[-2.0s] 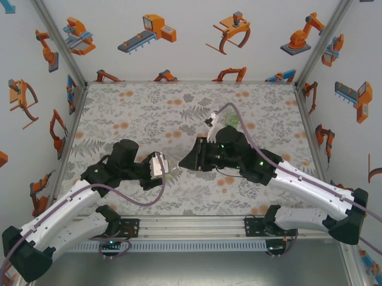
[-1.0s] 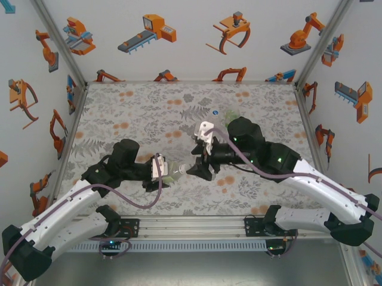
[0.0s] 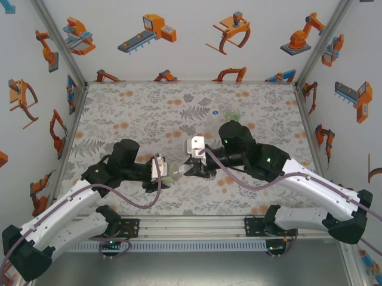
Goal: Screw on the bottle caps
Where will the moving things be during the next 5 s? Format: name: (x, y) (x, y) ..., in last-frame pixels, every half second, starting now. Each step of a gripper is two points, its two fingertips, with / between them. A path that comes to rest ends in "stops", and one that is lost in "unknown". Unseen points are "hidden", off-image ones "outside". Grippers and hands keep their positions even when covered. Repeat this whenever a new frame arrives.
robot's right gripper: (180, 170)/(179, 161) (186, 152)/(191, 153) (186, 145)/(194, 148) (184, 164)/(188, 150) (183, 176)/(181, 163) (180, 172)/(179, 162) (186, 150)/(191, 151) (189, 142)/(196, 143) (184, 158)/(189, 143) (182, 177)/(180, 162) (181, 174)/(179, 165)

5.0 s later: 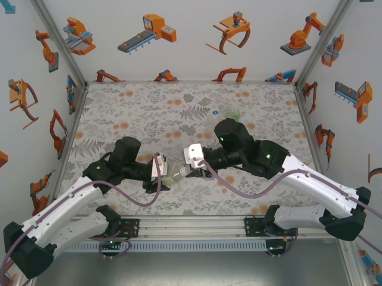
white bottle cap: (186, 171) (183, 164) (181, 162) (184, 165) (184, 170) (184, 171) (183, 165) (182, 162) (184, 165) (185, 170) (185, 171)
robot's left gripper: (175, 172)/(174, 186) (170, 165)/(171, 180) (167, 164)/(169, 177) (171, 166)/(172, 180) (174, 170)/(173, 185) (174, 170)/(173, 185) (170, 165)/(171, 179) (168, 162)/(170, 176) (171, 166)/(172, 180) (175, 171)/(174, 186) (175, 174)/(174, 188)
robot's right gripper: (181, 175)/(179, 165) (180, 153)/(185, 150) (183, 147)/(188, 150) (182, 148)/(191, 140) (183, 176)/(180, 159) (180, 175)/(178, 166) (180, 154)/(184, 150) (186, 146)/(191, 149) (182, 148)/(191, 142) (185, 176)/(184, 159) (182, 178)/(180, 168)

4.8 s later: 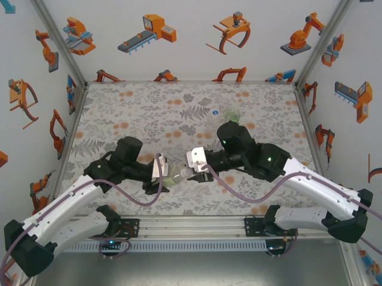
clear bottle with pale green label: (171, 176) (169, 173) (167, 169) (167, 169) (169, 172) (171, 176) (171, 177) (168, 172) (167, 167) (169, 171) (173, 176)
white bottle cap: (186, 173) (184, 169) (182, 163) (182, 162) (184, 168) (185, 173) (185, 174) (184, 168) (182, 162) (184, 165) (187, 171)
robot's left gripper: (175, 173)/(174, 188) (175, 174)/(173, 188) (170, 165)/(172, 179) (168, 162)/(171, 176) (174, 169)/(173, 183) (177, 175)/(175, 190) (177, 176)/(175, 190) (172, 171)/(172, 185) (167, 164)/(169, 177) (171, 165)/(173, 178) (179, 177)/(176, 190)
robot's right gripper: (183, 179)/(180, 166) (180, 174)/(179, 165) (183, 149)/(189, 149) (183, 143)/(191, 145) (178, 162)/(183, 147) (184, 179)/(181, 166) (181, 179)/(179, 169) (178, 165)/(180, 157) (185, 147)/(190, 150) (184, 143)/(192, 141) (184, 174)/(183, 158)

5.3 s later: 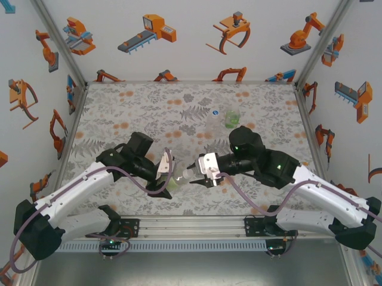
clear bottle with pale green label: (175, 179) (175, 180) (174, 179) (170, 177) (169, 173) (167, 168) (170, 165) (183, 153) (193, 136) (191, 130) (189, 124)
white bottle cap: (189, 174) (188, 175) (187, 175) (185, 171) (183, 167) (182, 163) (185, 158) (195, 143) (200, 124) (194, 117) (189, 110)
robot's left gripper: (180, 180)/(177, 193) (180, 182)/(176, 195) (180, 182)/(176, 195) (174, 174)/(173, 187) (170, 164)/(172, 177) (170, 163)/(172, 177) (170, 162)/(172, 177) (170, 156)/(173, 179) stops
robot's right gripper: (187, 183)/(184, 170) (185, 183)/(182, 169) (183, 180)/(182, 170) (181, 159)/(185, 155) (187, 148)/(192, 151) (185, 148)/(191, 152) (184, 148)/(190, 151) (203, 131)/(209, 134) (197, 105)/(205, 105) (189, 99)/(196, 98) (185, 100)/(198, 98)

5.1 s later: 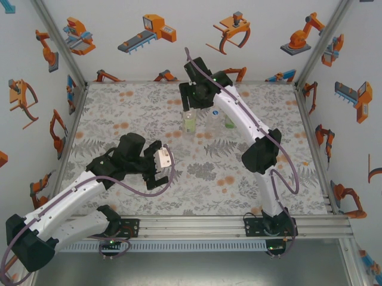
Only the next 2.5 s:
robot's left gripper: (169, 155)/(173, 178) (162, 145)/(171, 165) (129, 134)/(148, 143) (115, 138)/(135, 140) (114, 136)/(133, 136) (111, 135)/(130, 134)
robot's right gripper: (185, 99)/(198, 97) (202, 89)/(225, 86) (249, 124)/(272, 126) (255, 139)/(276, 140) (260, 135)/(279, 138) (260, 132)/(280, 135)

